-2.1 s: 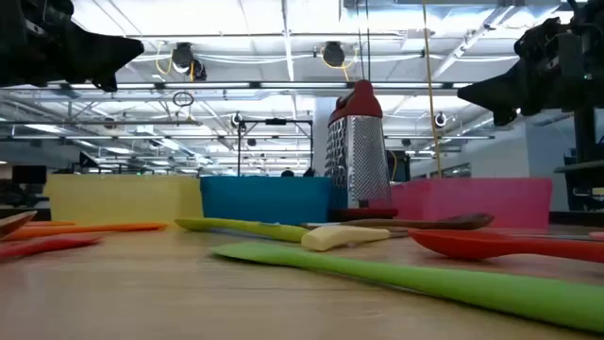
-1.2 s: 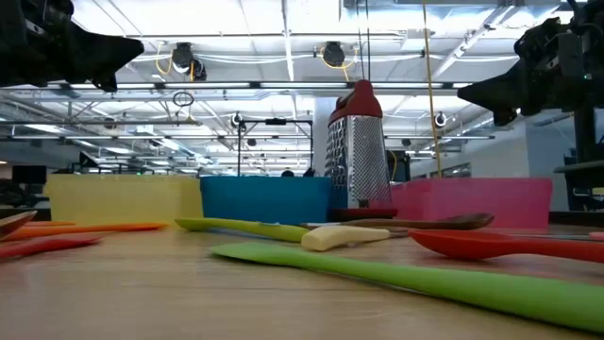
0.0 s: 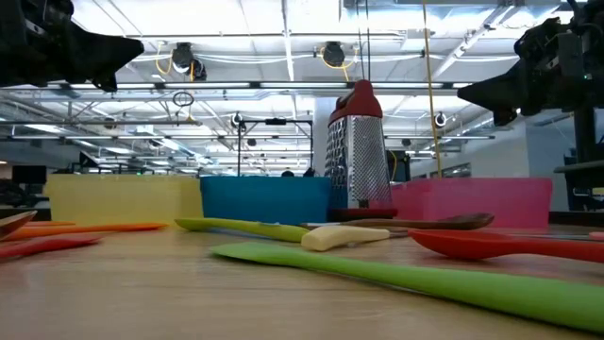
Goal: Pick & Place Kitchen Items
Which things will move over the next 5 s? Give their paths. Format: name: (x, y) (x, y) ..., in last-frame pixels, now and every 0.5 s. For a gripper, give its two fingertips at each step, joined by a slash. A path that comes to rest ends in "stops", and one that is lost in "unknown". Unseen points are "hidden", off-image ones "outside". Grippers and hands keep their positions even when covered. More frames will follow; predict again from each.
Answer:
robot's left gripper: (143, 46)/(141, 44) (143, 46)/(141, 44) (143, 46)/(141, 44) (143, 46)/(141, 44) (143, 46)/(141, 44) (143, 46)/(141, 44) (147, 48)/(146, 46) (151, 55)/(150, 54) (152, 61)/(148, 54) (162, 66)/(158, 56) (194, 64)/(193, 55)
robot's right gripper: (458, 123)/(458, 123) (458, 123)/(458, 123) (458, 123)/(458, 123) (458, 123)/(458, 123) (458, 123)/(458, 123) (458, 123)/(458, 123) (458, 123)/(458, 123) (458, 123)/(458, 123) (457, 110)/(457, 111) (463, 60)/(463, 60) (458, 69)/(455, 72)

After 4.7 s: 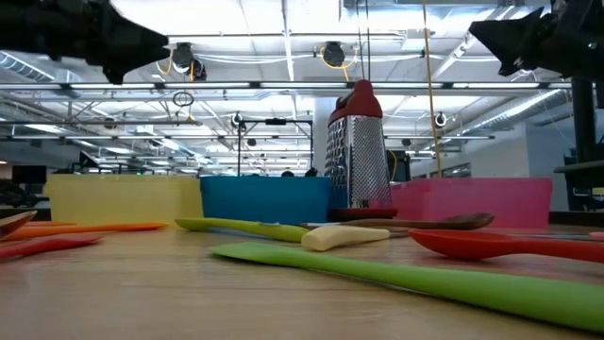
cream-handled knife: hidden hidden hidden hidden hidden hidden hidden hidden (34, 165) (82, 132) (120, 150)
orange spatula: (81, 230) (81, 230) (81, 230) (81, 230) (81, 230) (81, 230) (88, 226) (94, 223) (89, 230) stops
robot's left gripper: (173, 53)/(171, 42) (204, 63)/(203, 55) (153, 94)/(151, 81) (25, 149)/(26, 141) outside outside outside outside outside (73, 128)/(72, 130) (134, 149)/(136, 150)
robot's right gripper: (465, 55)/(464, 56) (454, 78)/(450, 82) (450, 89)/(446, 94) (450, 93)/(446, 99) (450, 93)/(446, 100) (450, 101)/(445, 107) stops

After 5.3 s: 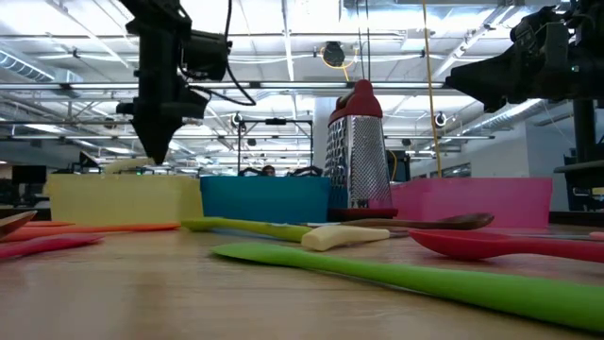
cream-handled knife: (362, 236) (362, 236) (362, 236) (362, 236) (362, 236) (362, 236) (362, 236) (362, 236) (360, 236) (355, 235) (350, 234)
robot's left gripper: (151, 162)/(155, 163) (144, 196)/(149, 197) (133, 207)/(138, 208) (125, 213)/(129, 214) (129, 213)/(134, 214) (139, 211)/(147, 213) (153, 188)/(159, 188) (197, 115)/(202, 111) (223, 83)/(226, 78) (223, 83)/(226, 79) (220, 88)/(223, 84)
robot's right gripper: (450, 102)/(445, 108) (450, 103)/(445, 109) (448, 111)/(444, 118) (447, 116)/(443, 122) (447, 116)/(443, 122) (447, 116)/(443, 122) (447, 115)/(442, 124) (450, 70)/(438, 84) (389, 86)/(377, 96) (364, 164)/(344, 173) (358, 247)/(340, 246)

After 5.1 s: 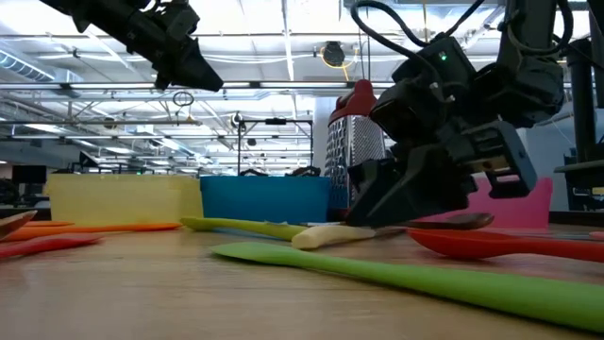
cream-handled knife: (349, 234) (351, 234) (349, 233) (347, 232) (341, 197) (337, 160) (337, 160) (333, 157) (333, 155) (334, 158) (326, 157)
robot's left gripper: (220, 89)/(222, 85) (218, 91)/(221, 88) (218, 92)/(220, 88) (220, 87)/(222, 82) (235, 61)/(232, 54) (269, 94)/(263, 84) (297, 139)/(295, 130) (299, 151)/(297, 144) (298, 153)/(298, 150) (298, 154)/(298, 151) (295, 159)/(296, 156)
robot's right gripper: (354, 240)/(336, 239) (346, 225)/(330, 223) (363, 254)/(347, 250) (355, 244)/(352, 244) (349, 218)/(345, 218) (329, 167)/(327, 166) (326, 168)/(325, 168) (321, 161)/(320, 160) (321, 161)/(320, 160) (320, 158)/(318, 157) (313, 140)/(311, 137)

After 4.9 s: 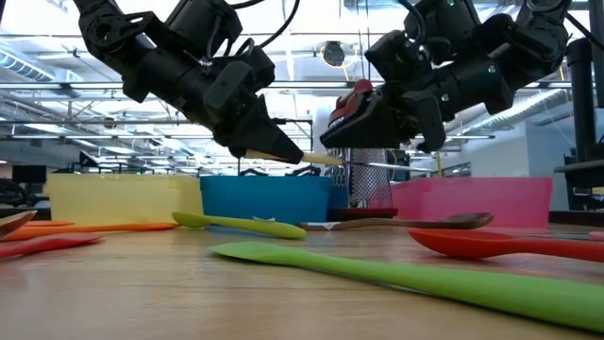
cream-handled knife: (336, 161) (285, 140) (217, 112) (156, 135) (153, 167) hidden hidden hidden hidden hidden hidden
robot's left gripper: (297, 157)/(297, 154) (271, 133)/(273, 131) (207, 103)/(210, 102) (149, 132)/(155, 132) (140, 168)/(148, 171) (142, 187)/(149, 191) (143, 186)/(156, 194) (153, 168)/(166, 172) (197, 127)/(207, 124) (215, 109)/(222, 105) (226, 99)/(234, 95)
robot's right gripper: (316, 148)/(314, 146) (319, 76)/(316, 77) (345, 78)/(339, 79) (345, 79)/(339, 81) (345, 79)/(339, 81) (345, 79)/(339, 81) (345, 79)/(339, 81) (345, 79)/(339, 81) (341, 68)/(337, 74) (343, 71)/(339, 78) (435, 131)/(427, 144)

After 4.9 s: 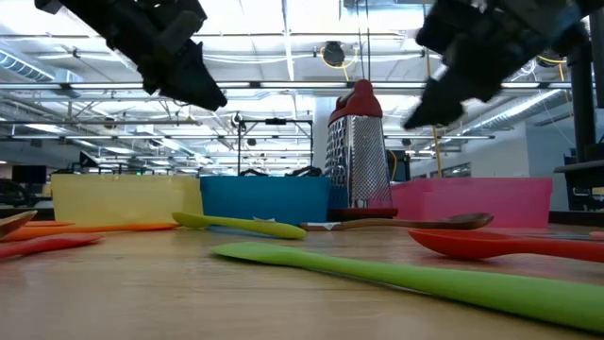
cream-handled knife: (581, 238) (581, 238) (581, 238) (581, 238) (582, 232) (552, 194) (451, 123) (377, 68) (351, 55) (341, 48) (341, 40)
robot's left gripper: (219, 106)/(226, 101) (245, 77)/(254, 73) (241, 87)/(251, 85) (238, 93)/(248, 91) (238, 93)/(248, 91) (240, 91)/(249, 88) (251, 89)/(256, 82) (253, 86)/(258, 78) (300, 88)/(304, 79) (327, 76)/(331, 63) (340, 53)/(345, 39)
robot's right gripper: (407, 121)/(399, 134) outside outside outside outside (585, 213)/(582, 212) (427, 127)/(426, 129) (359, 75)/(359, 77) (335, 60)/(335, 63) (333, 51)/(333, 55) (332, 37)/(332, 41)

